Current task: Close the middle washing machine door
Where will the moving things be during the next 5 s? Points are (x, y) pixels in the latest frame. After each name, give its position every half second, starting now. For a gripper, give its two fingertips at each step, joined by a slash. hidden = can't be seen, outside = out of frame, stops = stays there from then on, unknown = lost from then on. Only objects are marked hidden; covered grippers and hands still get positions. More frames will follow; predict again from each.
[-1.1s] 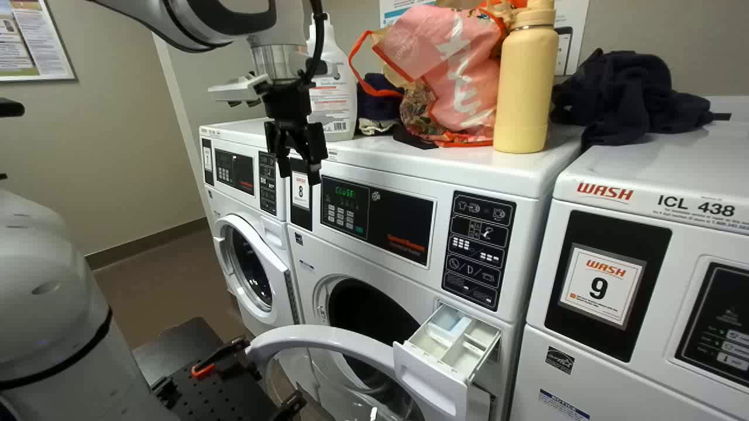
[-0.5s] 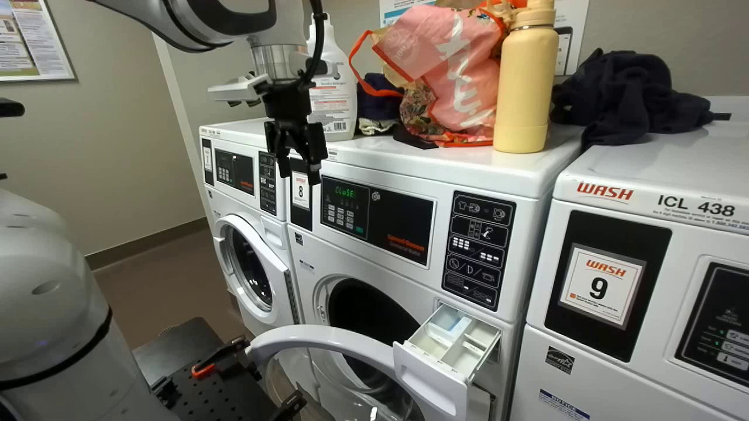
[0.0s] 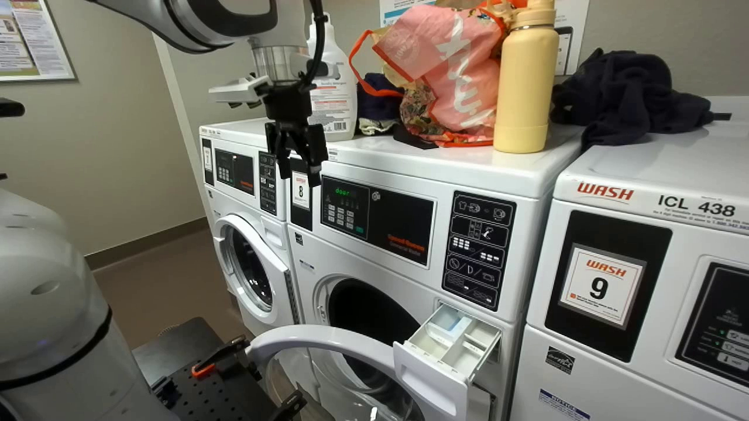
round washing machine door: (349, 399) (349, 399) (349, 399) (349, 399) (349, 399) (349, 399) (348, 394) (352, 384) (360, 370) (368, 358) (372, 354)
gripper: (316, 185)/(288, 178) (319, 244)/(297, 225) (301, 304)/(290, 271) (287, 338)/(283, 300) (264, 373)/(267, 331) (254, 393)/(260, 351) (271, 388)/(275, 350) (292, 375)/(293, 340) (307, 340)/(303, 310) (322, 322)/(315, 296) (329, 322)/(321, 298)

